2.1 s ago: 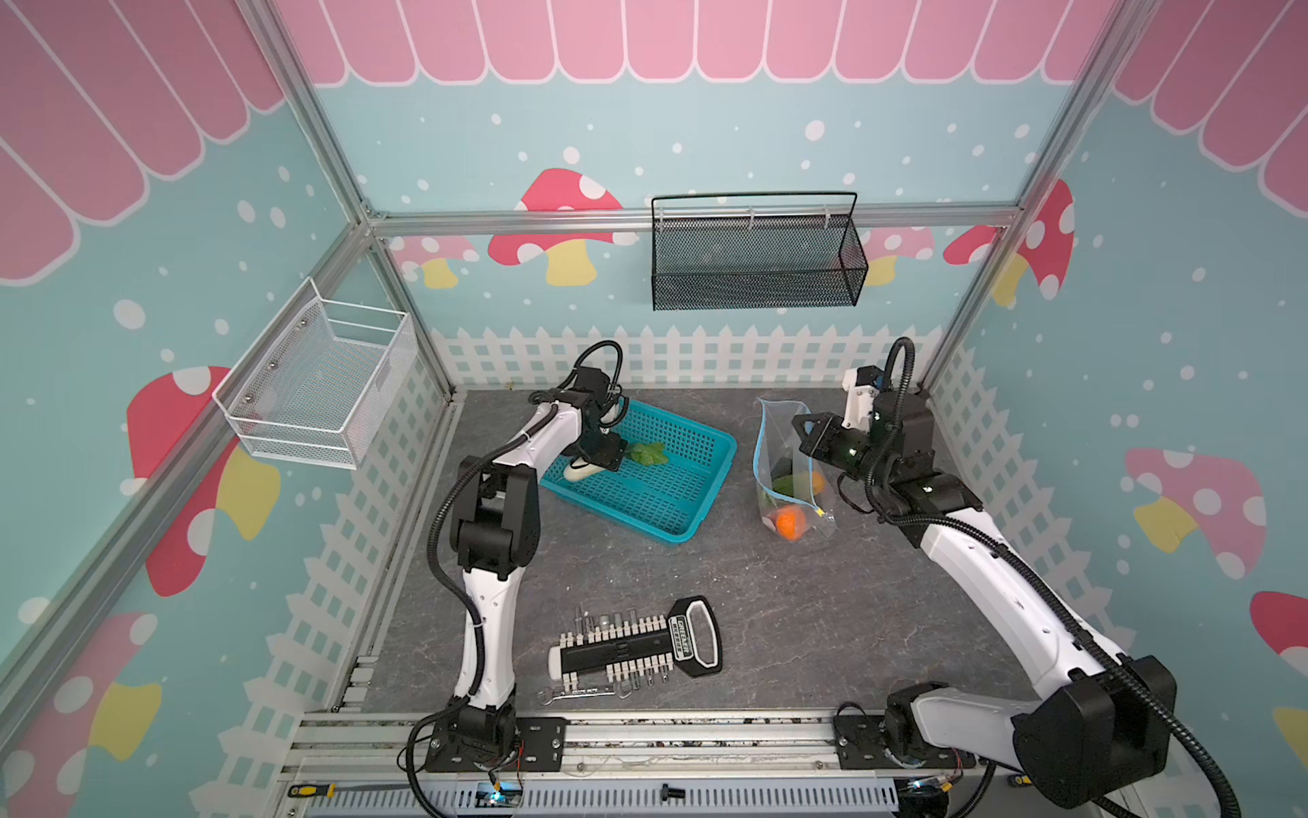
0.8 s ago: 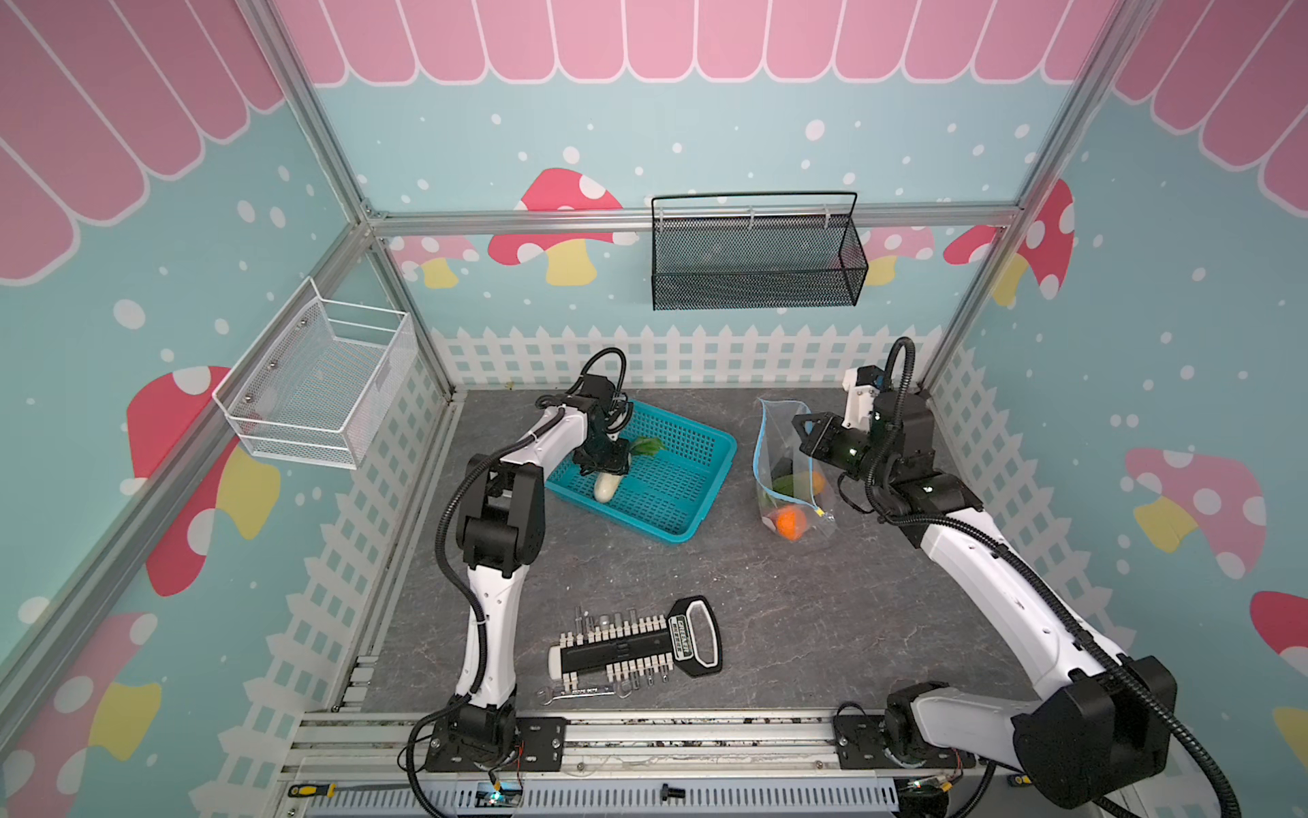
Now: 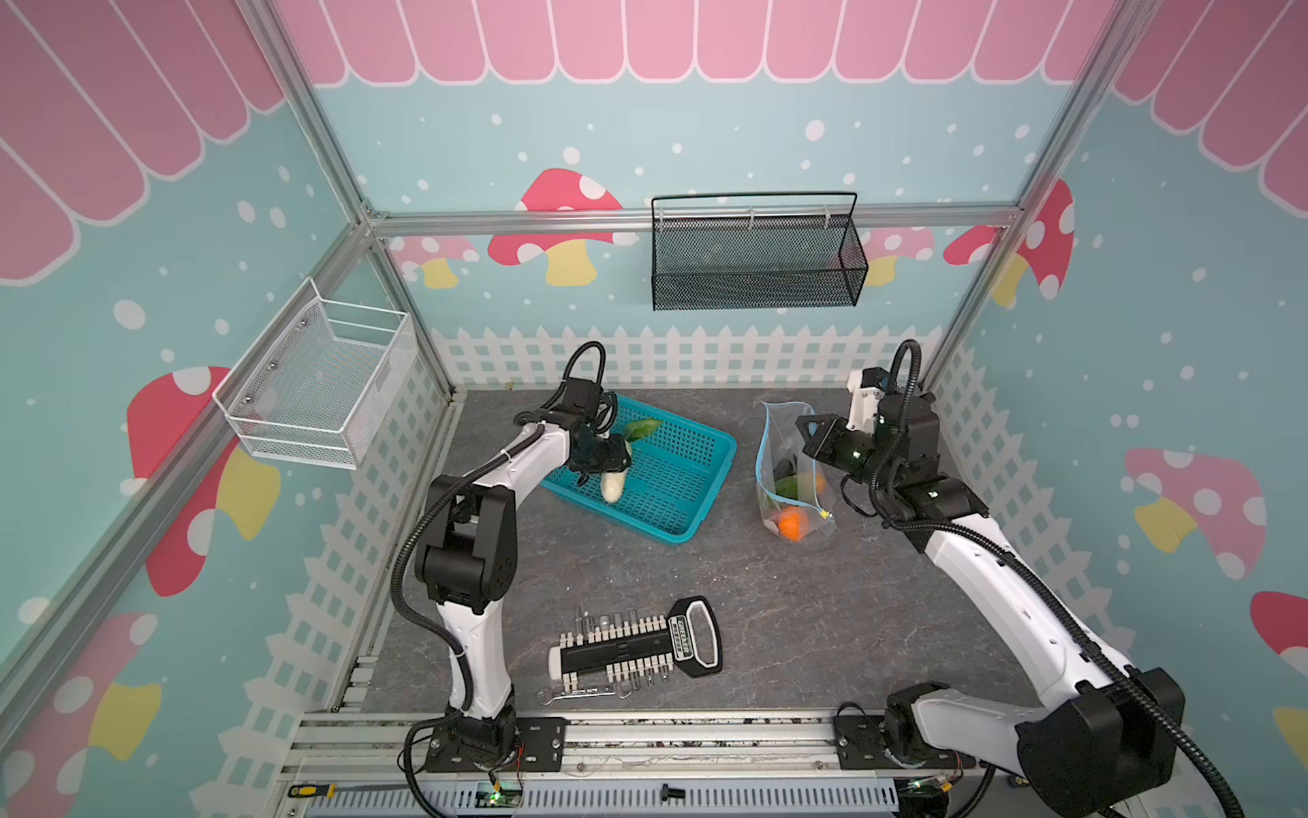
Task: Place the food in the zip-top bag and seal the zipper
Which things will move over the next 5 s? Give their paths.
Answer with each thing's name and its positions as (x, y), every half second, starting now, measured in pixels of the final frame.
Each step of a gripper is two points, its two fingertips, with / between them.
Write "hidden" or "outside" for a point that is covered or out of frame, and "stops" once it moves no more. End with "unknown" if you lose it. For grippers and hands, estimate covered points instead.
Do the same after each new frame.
white radish with green leaves: (619, 460) (622, 448) (663, 424) (719, 406) (751, 397) (776, 390) (780, 397) (780, 409) (777, 416) stops
robot's left gripper: (610, 464)/(628, 463) (611, 454)/(628, 451) (647, 436)/(665, 433) (705, 415)/(724, 415) (750, 404)/(770, 404) (766, 399)/(787, 400) (773, 412)/(793, 413) (768, 423)/(789, 424) (767, 426)/(787, 427) (768, 432)/(788, 433) (768, 438)/(788, 438)

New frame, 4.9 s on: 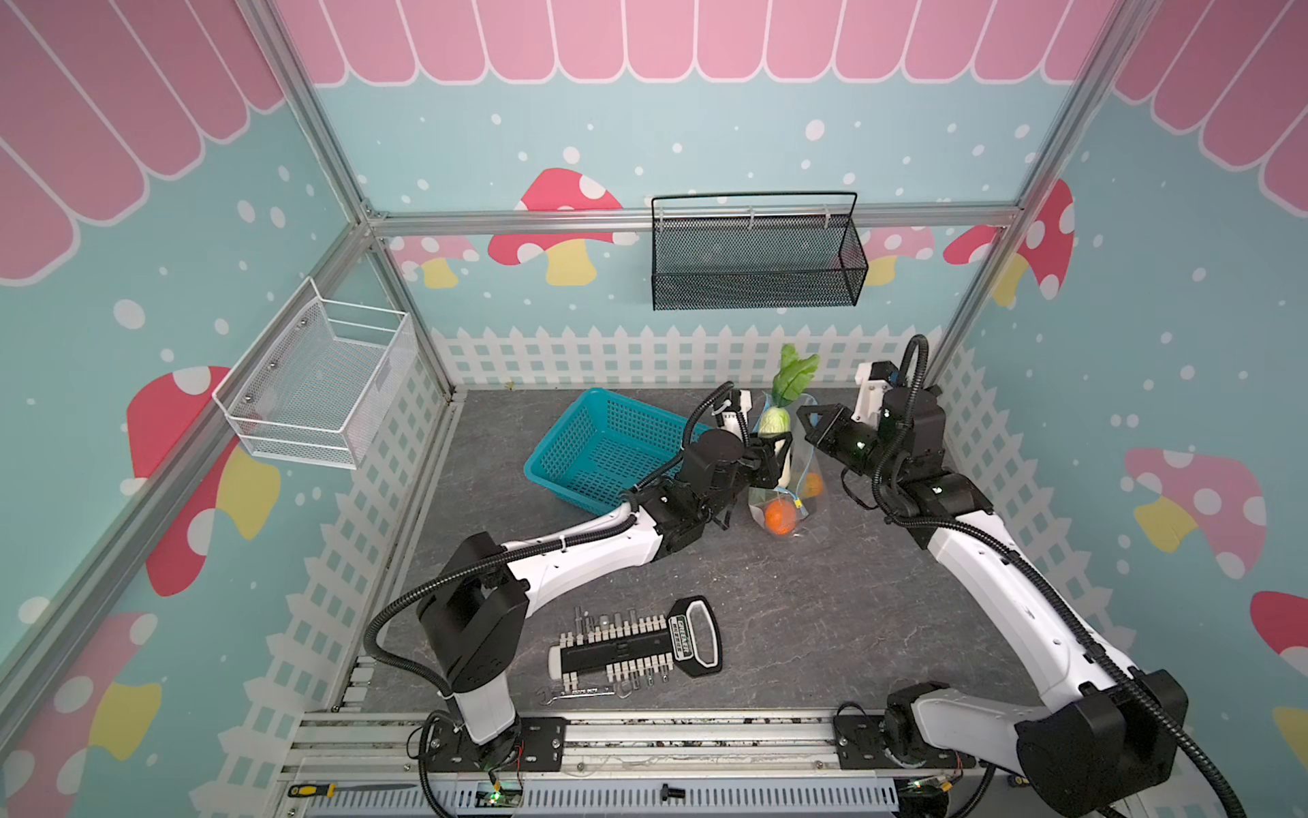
robot's left gripper: (768, 437)/(789, 437) (766, 443)/(786, 443) (761, 448)/(782, 449) (753, 451)/(784, 453) (763, 449)/(781, 450) (764, 454)/(796, 458) (742, 452)/(775, 452) (731, 465)/(754, 461) (749, 472)/(757, 470) (762, 454)/(763, 454) (773, 441)/(774, 441)
robot's right gripper: (800, 408)/(800, 408) (799, 405)/(799, 405) (799, 403)/(799, 403) (799, 403)/(799, 403) (798, 400)/(798, 400) (798, 399)/(798, 399) (796, 401)/(796, 401) (793, 403)/(793, 403) (792, 401)/(792, 401) (796, 393)/(796, 393) (804, 376)/(804, 376)

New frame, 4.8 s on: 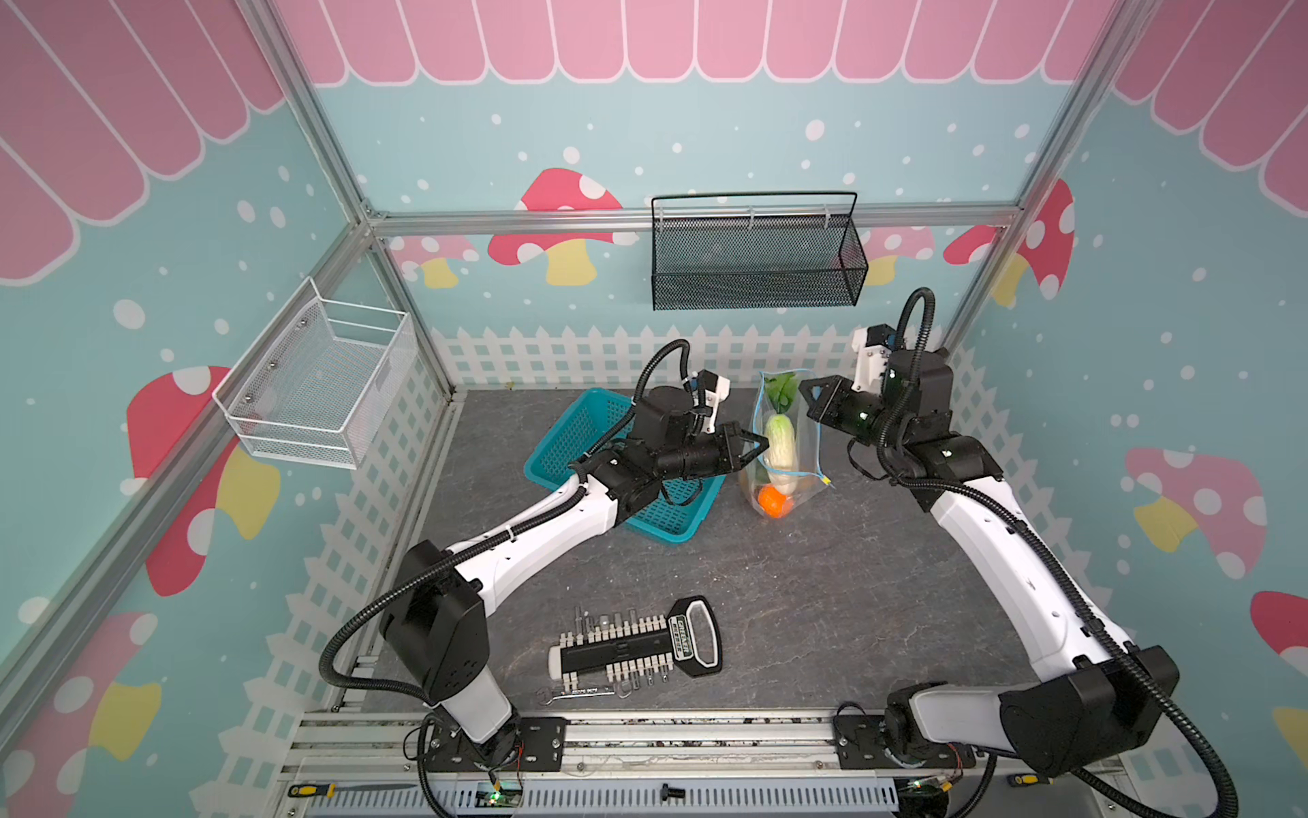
white radish with green leaves: (781, 436) (782, 447) (784, 465) (786, 482) stops
clear zip-top bag with blue zipper: (783, 448) (781, 456) (780, 467) (778, 478) (776, 476) stops
teal plastic basket: (627, 464) (627, 464) (627, 464) (627, 464) (627, 464) (627, 464) (627, 464) (627, 464) (628, 463) (632, 454) (640, 425)
robot's left gripper: (767, 445)/(768, 445) (771, 435)/(771, 435) (785, 457)/(786, 457) (778, 446)/(778, 446) (776, 445)/(776, 445) (773, 447)/(773, 447) (763, 455)/(778, 442) (661, 506)/(693, 497) (649, 545)/(682, 533) (647, 519)/(678, 505) (666, 481)/(693, 467)
robot's right gripper: (802, 383)/(802, 383) (811, 375)/(811, 375) (797, 391)/(802, 392) (800, 423)/(833, 408) (808, 484)/(833, 466) (812, 474)/(822, 467) (815, 469)/(817, 468) stops

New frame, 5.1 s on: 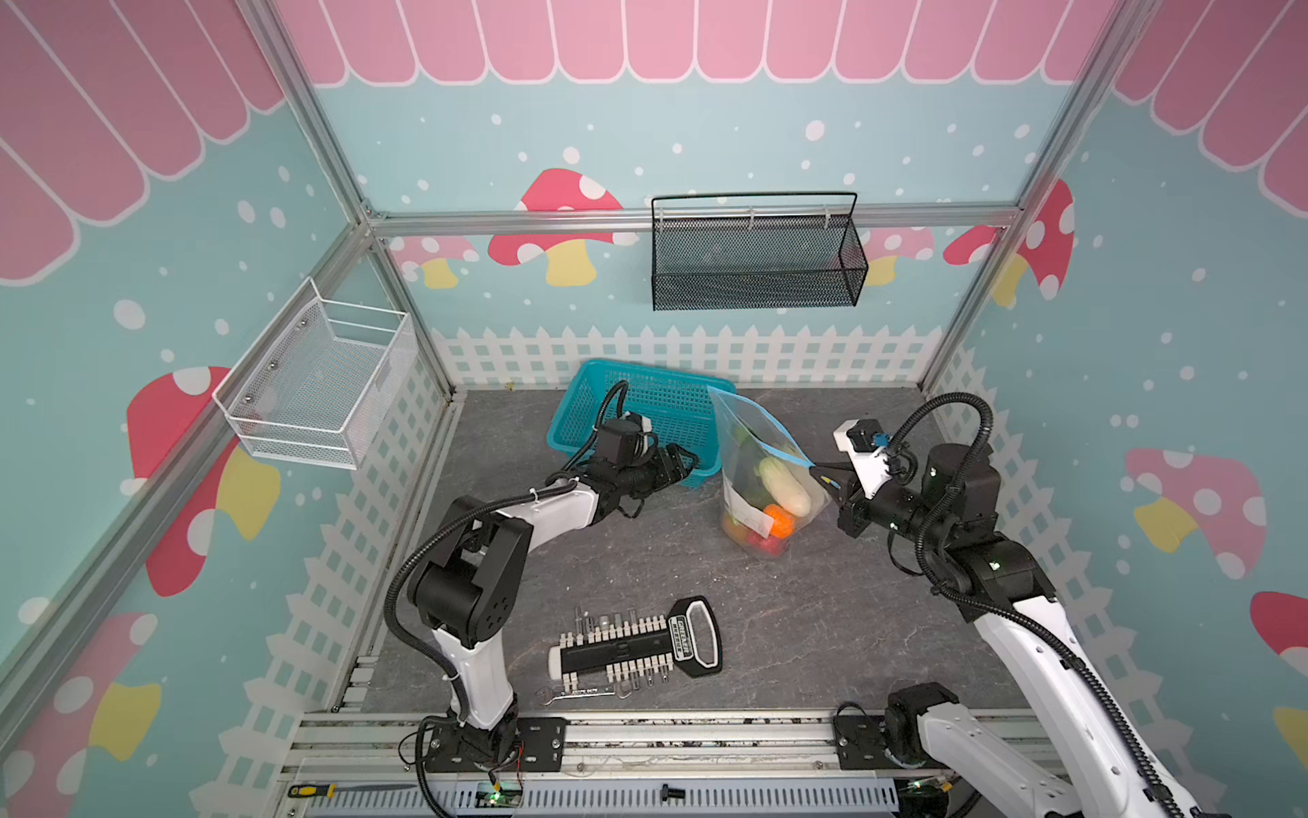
white radish with green leaves: (779, 479) (783, 483) (768, 490) (730, 489) (700, 499) (697, 499) (700, 497) (701, 497) (688, 496) (701, 505) (703, 505)
clear zip-top bag with blue zipper: (766, 479) (768, 483) (755, 493) (721, 493) (692, 503) (690, 505) (697, 507) (697, 505) (687, 506) (705, 513) (707, 513)
robot's left gripper: (669, 474)/(696, 459) (658, 446)/(685, 431) (622, 411)/(655, 402) (622, 402)/(655, 403) (660, 368)/(689, 380) (705, 411)/(724, 434) (722, 435)/(741, 460) (729, 452)/(741, 470) (726, 450)/(733, 460) (730, 456)/(732, 459) (732, 459)/(733, 459)
robot's right gripper: (809, 467)/(810, 467) (810, 468)/(811, 467) (792, 441)/(793, 441) (753, 445)/(753, 445) (730, 456)/(730, 456) (735, 451)/(735, 451) (740, 447)/(740, 447) (741, 445)/(741, 444) (741, 445)/(741, 444) (742, 444)/(742, 442) (766, 440)/(767, 426)

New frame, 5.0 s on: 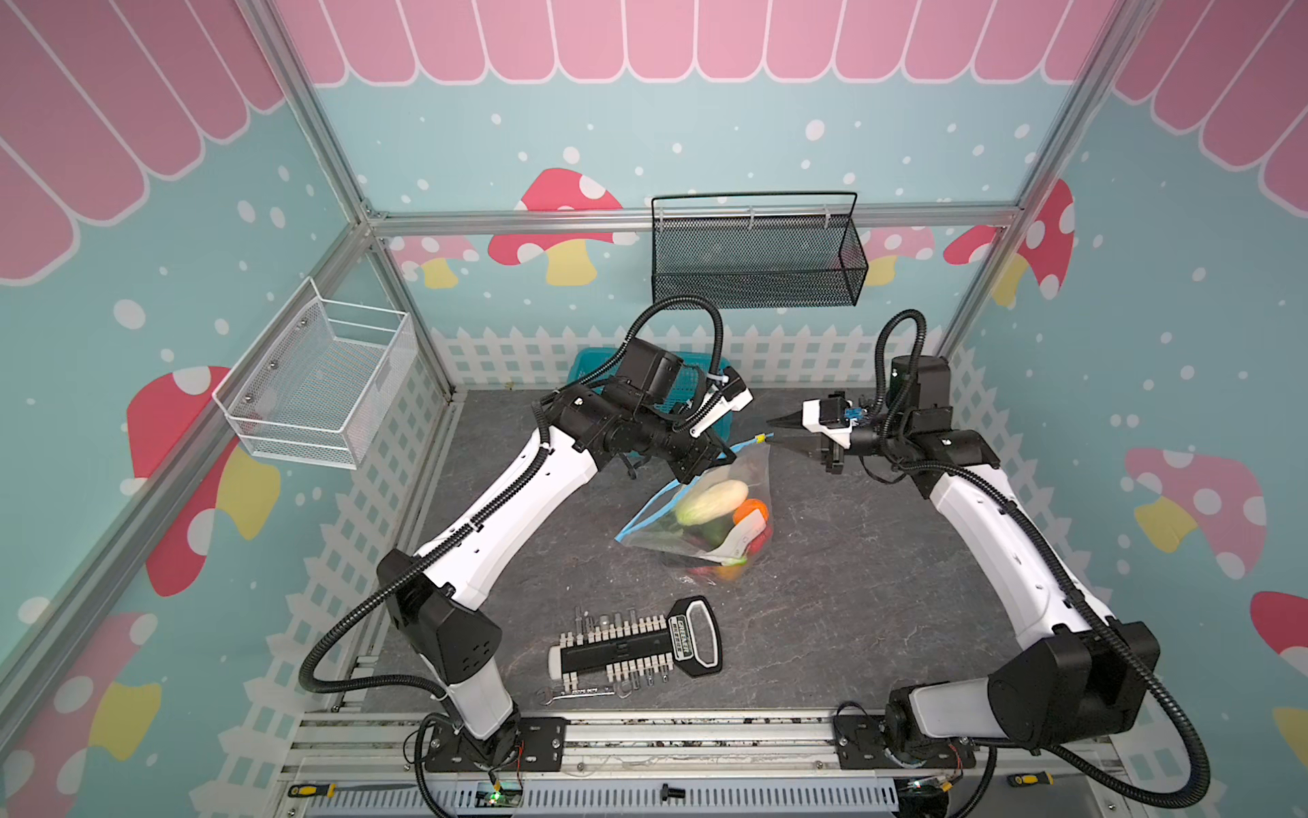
robot's left gripper: (732, 459)/(733, 459) (732, 459)/(732, 460) (732, 459)/(732, 460) (732, 460)/(732, 461) (731, 460)/(732, 461) (731, 460)/(732, 461) (731, 460)/(732, 461) (731, 460)/(731, 461) (731, 460)/(731, 461) (727, 450)/(739, 468) (751, 441)/(761, 462)

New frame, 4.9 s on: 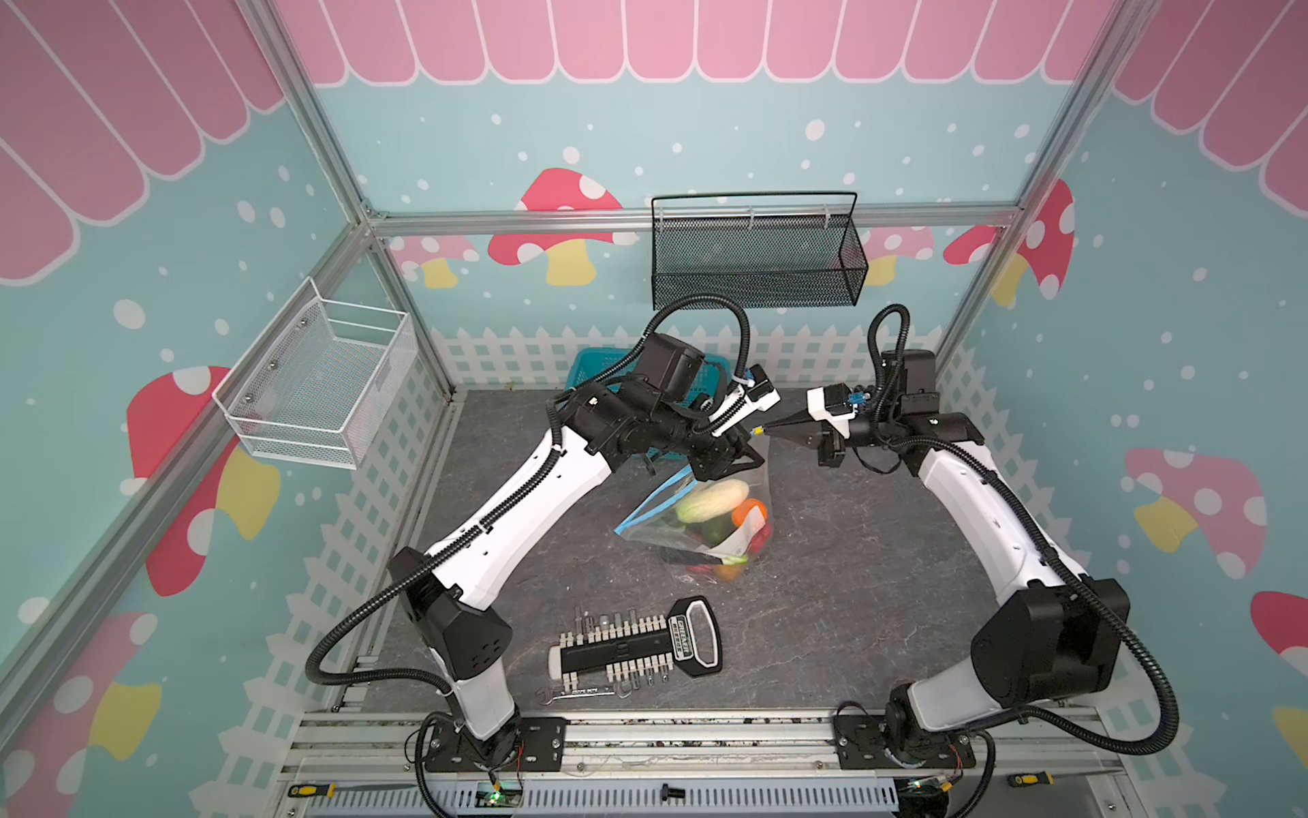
white radish with green leaves: (705, 503) (711, 493) (711, 495) (711, 495) (713, 494) (713, 493) (713, 493) (715, 491) (723, 487) stops
clear zip-top bag with blue zipper: (709, 509) (707, 499) (707, 501) (707, 501) (709, 500) (709, 499) (709, 497) (715, 495) (723, 491) stops
robot's left gripper: (749, 441)/(760, 462) (754, 437)/(762, 455) (752, 422)/(759, 443) (760, 426)/(764, 442) (761, 431)/(762, 434) (760, 430)/(761, 432) (760, 430)/(760, 431) (745, 439)/(746, 439) (723, 452)/(724, 453) (709, 460)/(709, 461) (697, 466)/(698, 467)
robot's right gripper: (766, 431)/(766, 430) (766, 429)/(766, 429) (766, 432)/(766, 432) (767, 432)/(767, 432) (767, 430)/(767, 430) (767, 430)/(767, 430) (768, 427)/(768, 427) (771, 423)/(771, 423) (778, 417)/(778, 417) stops

